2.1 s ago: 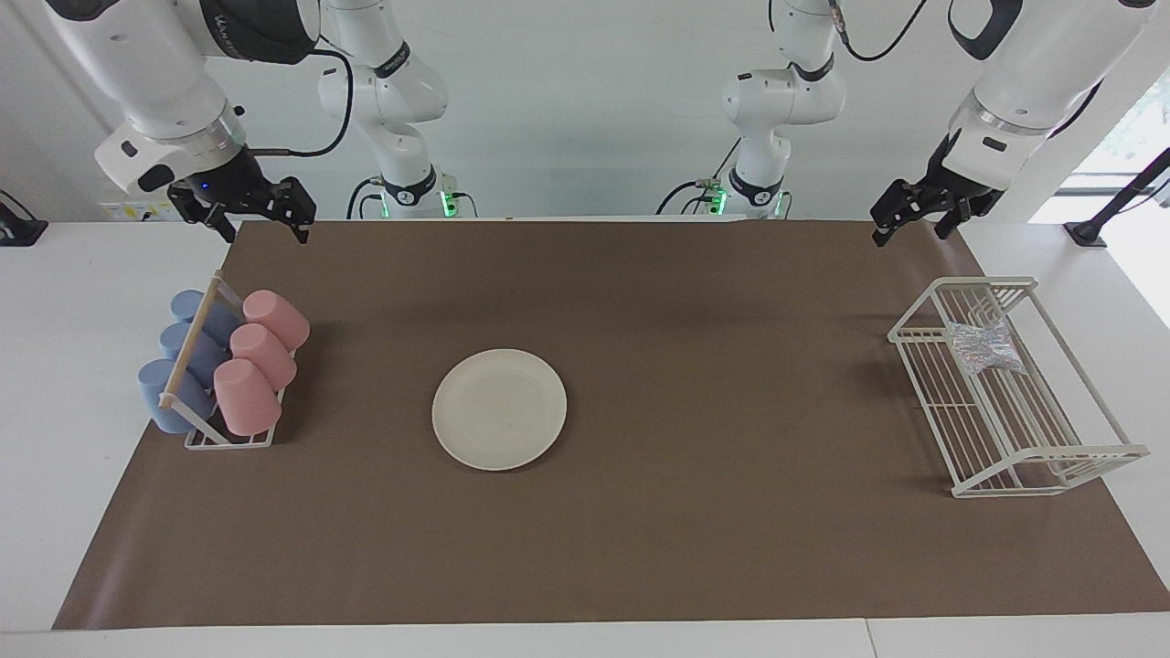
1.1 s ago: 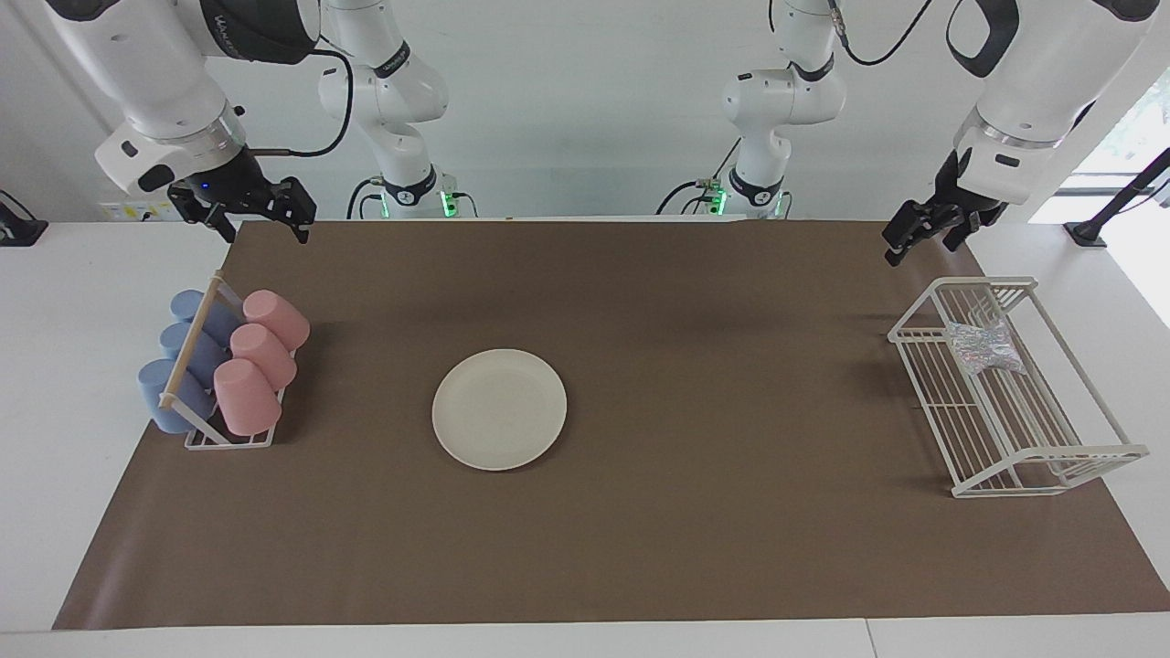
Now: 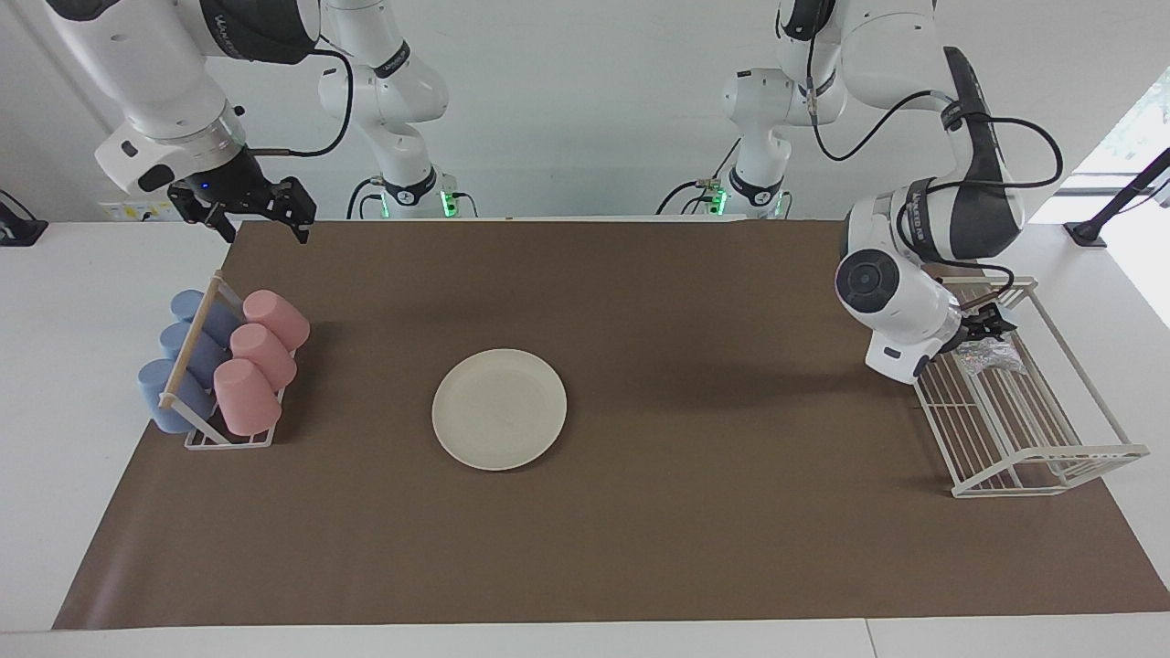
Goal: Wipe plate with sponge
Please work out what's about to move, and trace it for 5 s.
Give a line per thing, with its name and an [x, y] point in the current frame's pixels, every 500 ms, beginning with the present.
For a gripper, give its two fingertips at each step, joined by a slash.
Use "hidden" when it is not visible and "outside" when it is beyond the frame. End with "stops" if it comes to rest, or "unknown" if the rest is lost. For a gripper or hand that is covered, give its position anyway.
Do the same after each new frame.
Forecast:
silver mesh sponge: [984, 347] [984, 347] [992, 346] [968, 327] [902, 294] [835, 274] [758, 265] [689, 250] [652, 234] [642, 226] [642, 225]
robot's left gripper: [938, 360]/[999, 340] [950, 360]/[1001, 343] [975, 352]/[978, 351] [963, 334]/[964, 333] [901, 289]/[902, 288] [865, 270]/[865, 270] [773, 253]/[773, 253] [711, 245]/[711, 246] [686, 234]/[686, 234] [672, 226]/[672, 227] [672, 224]/[672, 225]
robot's right gripper: [234, 238]/[302, 239] [234, 238]/[302, 239] [232, 236]/[299, 240] [257, 227]/[308, 251] [282, 215]/[313, 252] [318, 214]/[336, 258] [381, 197]/[394, 243] [478, 171]/[488, 215] [517, 166]/[525, 208] [561, 159]/[571, 198] [628, 162]/[635, 195]

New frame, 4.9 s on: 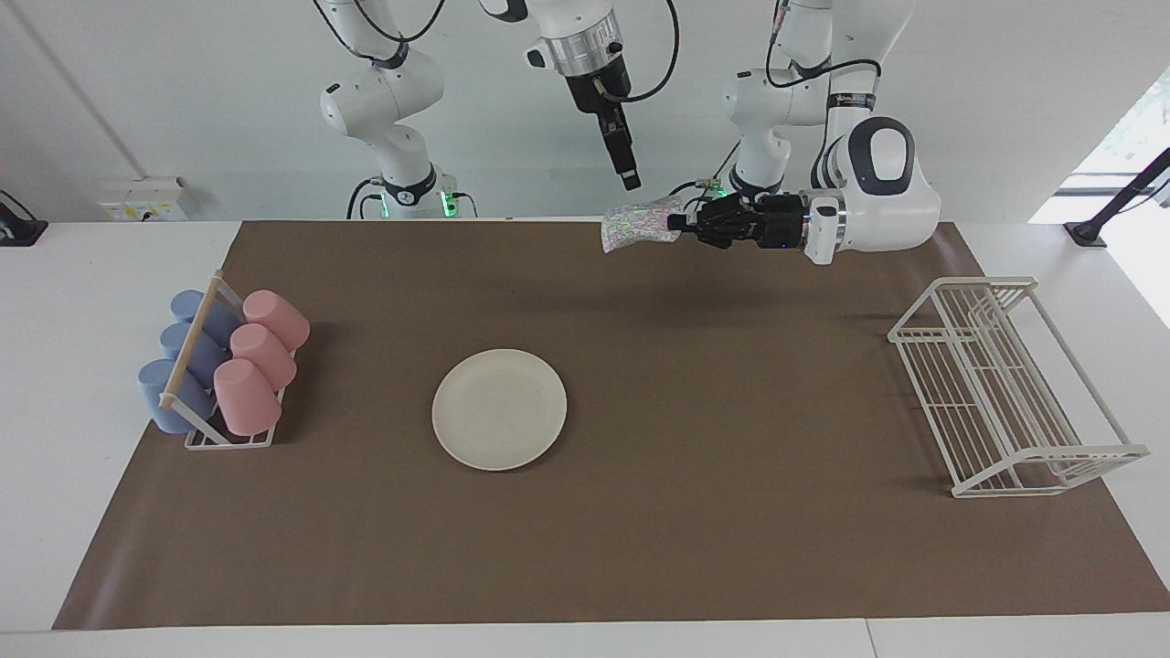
silver mesh sponge: [642, 225] [642, 223] [644, 220] [645, 218] [650, 216] [653, 216] [603, 253] [534, 329] [507, 372] [498, 389] [479, 401]
robot's left gripper: [672, 224]/[672, 225] [674, 223]/[674, 224] [675, 219]/[674, 220] [675, 217]/[675, 218] [682, 218]/[682, 219] [684, 212]/[683, 220] [694, 197]/[692, 226] [708, 229]/[723, 254] [753, 278]/[788, 287] [810, 305]/[854, 307] [816, 309]/[859, 310]
robot's right gripper: [625, 156]/[633, 189] [618, 176]/[625, 209] [623, 184]/[630, 217] [634, 200]/[639, 226] [652, 210]/[653, 213] [653, 212]/[653, 212] [604, 244]/[604, 245] [535, 319]/[536, 320] [502, 367]/[503, 368] [503, 383]/[503, 384] [465, 403]/[465, 404]

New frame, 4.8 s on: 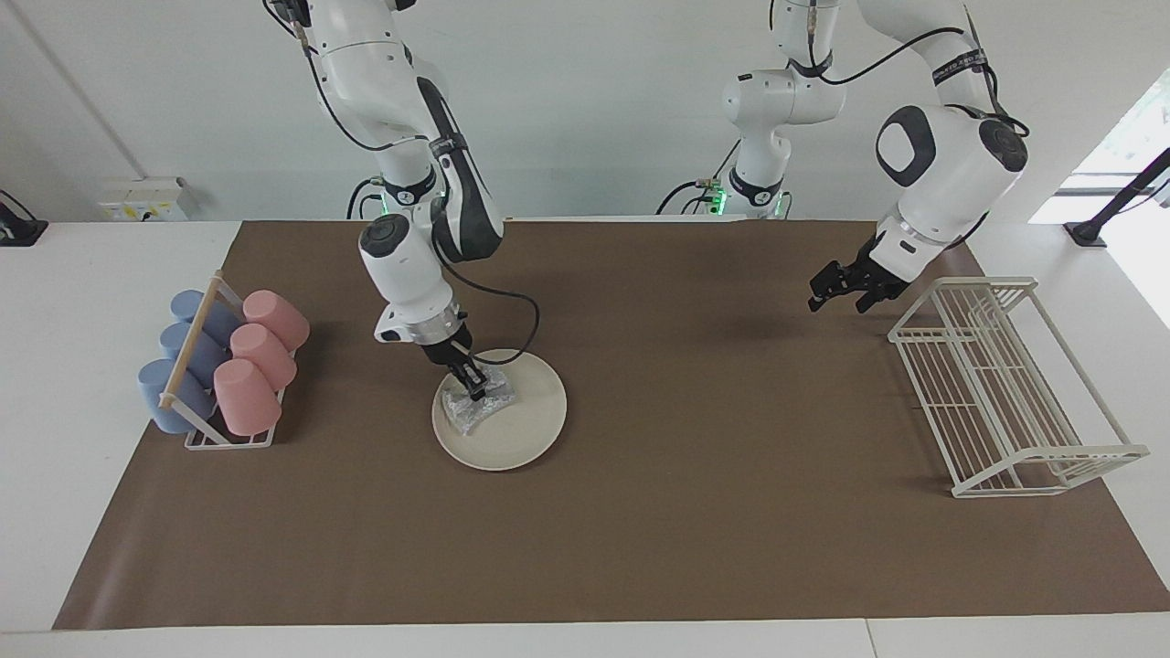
silver mesh sponge: [477, 400] [482, 402] [519, 389] [518, 389] [519, 382] [530, 314] [538, 252] [579, 203] [587, 200] stops
robot's left gripper: [814, 308]/[858, 309] [816, 310]/[860, 311] [820, 314]/[854, 315] [829, 317]/[841, 317] [818, 313]/[861, 314] [819, 317]/[862, 315] [753, 310]/[786, 311] [708, 252]/[723, 266] [697, 204]/[702, 230] [642, 194]/[647, 222] [622, 193]/[627, 215]
robot's right gripper: [479, 397]/[479, 397] [489, 396]/[489, 397] [501, 395]/[501, 395] [480, 402]/[480, 403] [514, 388]/[515, 388] [530, 337]/[531, 338] [537, 244]/[538, 244] [586, 190]/[586, 191] stops

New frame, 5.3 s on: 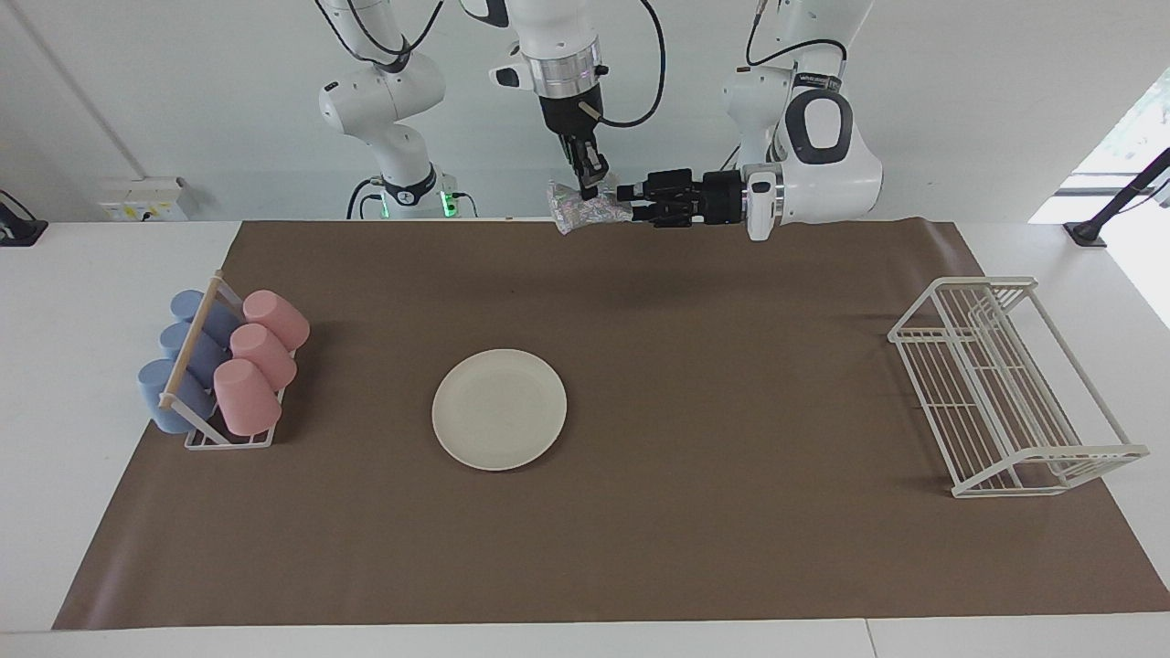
silver mesh sponge: [590, 205] [589, 203] [606, 219] [673, 258] [741, 293] [811, 315] [873, 309] [950, 302] [965, 305] [957, 317] [971, 328]
robot's left gripper: [618, 199]/[620, 210] [619, 201]/[619, 202] [629, 208]/[630, 208] [695, 248]/[695, 249] [761, 281]/[762, 281] [818, 304]/[820, 303] [869, 289]/[871, 288] [933, 284]/[935, 283] [939, 306]/[941, 305] [935, 315]/[936, 313] [953, 323]/[955, 322]
robot's right gripper: [590, 198]/[590, 199] [590, 197]/[591, 199] [562, 185]/[586, 211] [418, 187]/[466, 211] [349, 201]/[411, 204] [278, 250]/[346, 245] [260, 249]/[328, 245] [243, 244]/[310, 242] [241, 253]/[308, 255] stops

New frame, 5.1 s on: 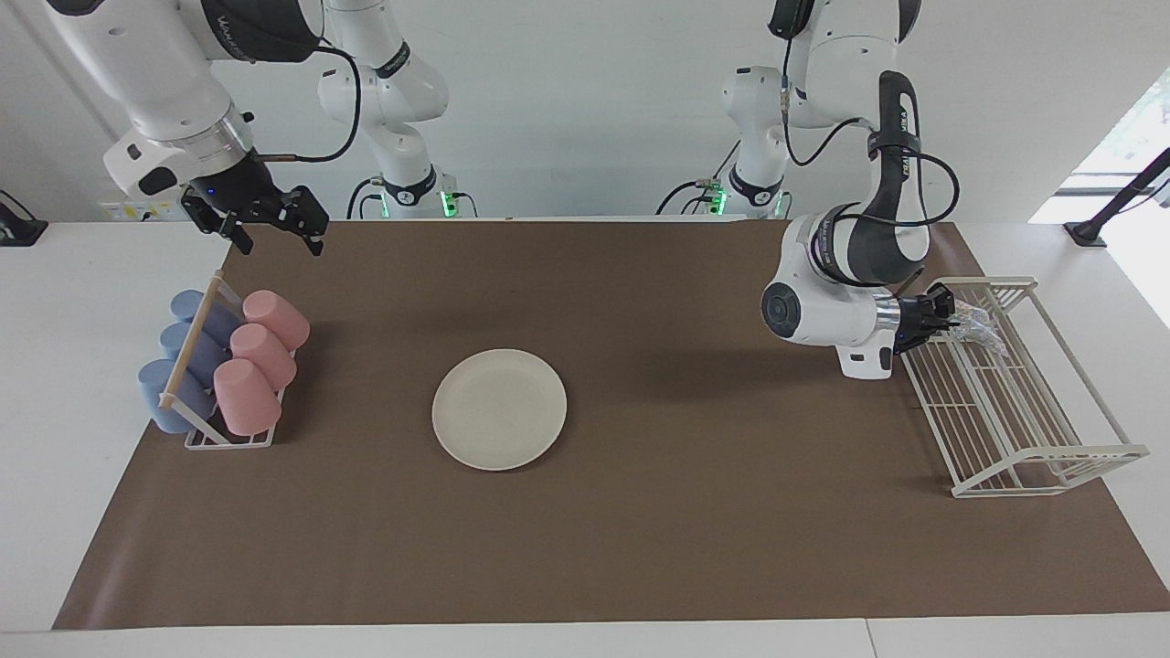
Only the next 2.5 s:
robot's left gripper: [954, 325]/[955, 323] [940, 340]/[964, 315] [929, 346]/[973, 306] [930, 303]/[987, 269] [898, 262]/[952, 246] [866, 246]/[919, 236]

